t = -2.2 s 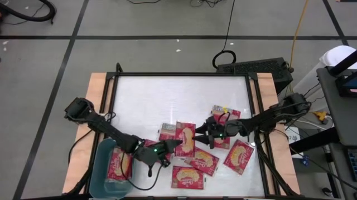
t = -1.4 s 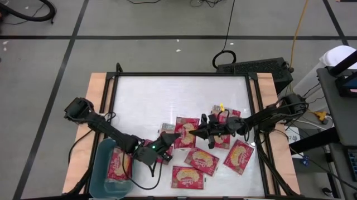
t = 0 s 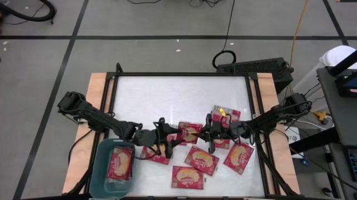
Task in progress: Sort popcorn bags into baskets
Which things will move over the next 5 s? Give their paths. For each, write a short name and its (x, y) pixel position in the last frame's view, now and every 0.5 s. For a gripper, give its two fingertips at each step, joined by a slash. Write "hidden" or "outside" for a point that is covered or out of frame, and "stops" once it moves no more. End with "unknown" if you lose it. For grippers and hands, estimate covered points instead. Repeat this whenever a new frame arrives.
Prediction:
red popcorn bag: (189, 133) (189, 135) (189, 135) (188, 135) (181, 136) (152, 151) (128, 161) (121, 163) (121, 164) stops
robot's left gripper: (182, 130)/(185, 139) (175, 129)/(177, 135) (183, 126)/(186, 138) (186, 131)/(186, 134) (177, 135)/(177, 137) (151, 149)/(151, 150) (127, 157)/(128, 158) (118, 157)/(119, 157) (115, 157)/(116, 158) (106, 151)/(111, 155) (121, 139)/(122, 142)

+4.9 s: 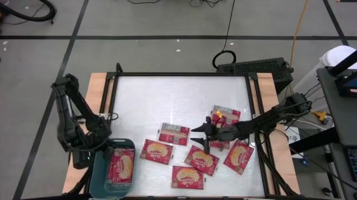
red popcorn bag: (174, 134) (174, 134) (174, 134) (174, 134) (174, 134) (174, 134) (173, 134) (173, 133) (172, 131) (170, 128) (170, 127)
robot's left gripper: (117, 143)/(119, 146) (132, 121)/(133, 124) (148, 119)/(150, 122) (164, 126)/(166, 129) (170, 125)/(171, 128) (169, 125)/(170, 128) (169, 125)/(170, 128) (171, 124)/(172, 128) (172, 129)/(173, 139) (172, 124)/(174, 130) (173, 126)/(173, 128)
robot's right gripper: (190, 138)/(191, 131) (188, 133)/(190, 126) (180, 142)/(181, 135) (189, 144)/(188, 137) (190, 142)/(188, 135) (187, 142)/(185, 136) (184, 140)/(183, 137) (183, 139)/(183, 139) (181, 132)/(181, 132) (180, 128)/(180, 128) (182, 125)/(182, 124)

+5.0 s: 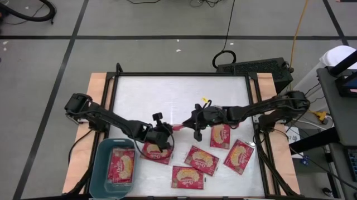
red popcorn bag: (170, 127) (166, 126) (146, 140) (129, 153) (120, 161) (116, 165) (117, 167) (120, 169) stops
robot's left gripper: (173, 126)/(173, 128) (164, 123)/(164, 124) (144, 139)/(144, 140) (129, 150)/(129, 151) (120, 157)/(121, 158) (116, 160)/(117, 161) (113, 153)/(117, 155) (124, 139)/(125, 141) (138, 126)/(138, 127) (149, 123)/(150, 125) (155, 120)/(156, 122)
robot's right gripper: (182, 125)/(182, 124) (189, 132)/(189, 126) (192, 139)/(193, 133) (193, 141)/(193, 135) (193, 141)/(193, 135) (193, 141)/(193, 135) (193, 140)/(193, 135) (193, 144)/(194, 139) (205, 137)/(207, 132) (225, 128)/(228, 119) (231, 127)/(234, 118)

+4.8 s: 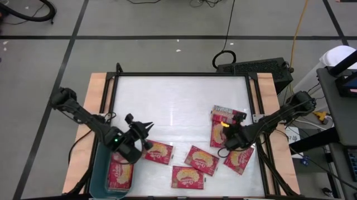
red popcorn bag: (226, 116) (226, 116) (221, 116) (207, 123) (194, 131) (187, 133) (181, 135) (177, 136) (185, 135) (191, 136) (188, 137)
robot's left gripper: (153, 122)/(154, 124) (158, 120)/(159, 121) (159, 121)/(160, 122) (171, 129)/(172, 132) (182, 129)/(183, 139) (184, 134)/(183, 138) (177, 137)/(177, 138) (166, 137)/(166, 138) (174, 139)/(174, 140) (181, 138)/(181, 139) (166, 131)/(169, 140)
robot's right gripper: (230, 127)/(233, 117) (233, 124)/(235, 117) (229, 121)/(229, 121) (216, 126)/(216, 125) (204, 136)/(204, 136) (199, 138)/(199, 138) (200, 135)/(201, 130) (194, 139)/(195, 130) (185, 142)/(185, 133) (189, 139)/(188, 135) (185, 139)/(185, 138)

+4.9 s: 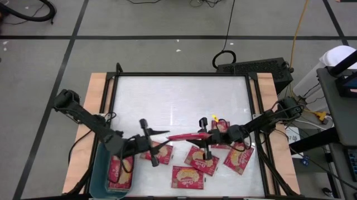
red popcorn bag: (189, 137) (183, 138) (183, 138) (183, 138) (180, 139) (155, 145) (138, 156) (121, 166) stops
robot's left gripper: (170, 132)/(172, 139) (164, 133)/(165, 143) (178, 131)/(180, 143) (185, 137)/(185, 142) (178, 141)/(178, 142) (155, 144)/(156, 145) (131, 151)/(132, 152) (118, 165)/(119, 165) (116, 168)/(117, 168) (117, 164)/(118, 165) (114, 153)/(118, 157)
robot's right gripper: (186, 139)/(186, 137) (184, 141)/(184, 141) (185, 143)/(185, 142) (185, 143)/(185, 142) (184, 141)/(184, 136) (185, 141)/(185, 134) (185, 140)/(185, 133) (185, 140)/(186, 133) (185, 140)/(186, 133) (185, 143)/(186, 136) (187, 151)/(187, 143)

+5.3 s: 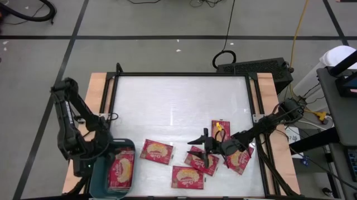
red popcorn bag: (157, 152) (157, 152) (157, 152) (157, 152) (156, 153) (158, 150) (161, 147) (164, 144) (166, 141) (171, 137) (173, 131)
robot's left gripper: (120, 146)/(123, 151) (135, 126)/(138, 131) (144, 123)/(148, 127) (149, 124)/(152, 128) (151, 124)/(154, 128) (155, 126)/(158, 130) (162, 130)/(164, 138) (165, 135)/(165, 140) (167, 137)/(167, 137) (168, 133)/(168, 133) (167, 128)/(167, 128)
robot's right gripper: (187, 151)/(188, 144) (184, 145)/(186, 137) (173, 151)/(174, 144) (173, 152)/(173, 145) (173, 148)/(173, 145) (173, 137)/(173, 137) (173, 135)/(173, 135) (171, 135)/(171, 135) (173, 129)/(173, 128) (192, 131)/(194, 125) (188, 142)/(189, 133)

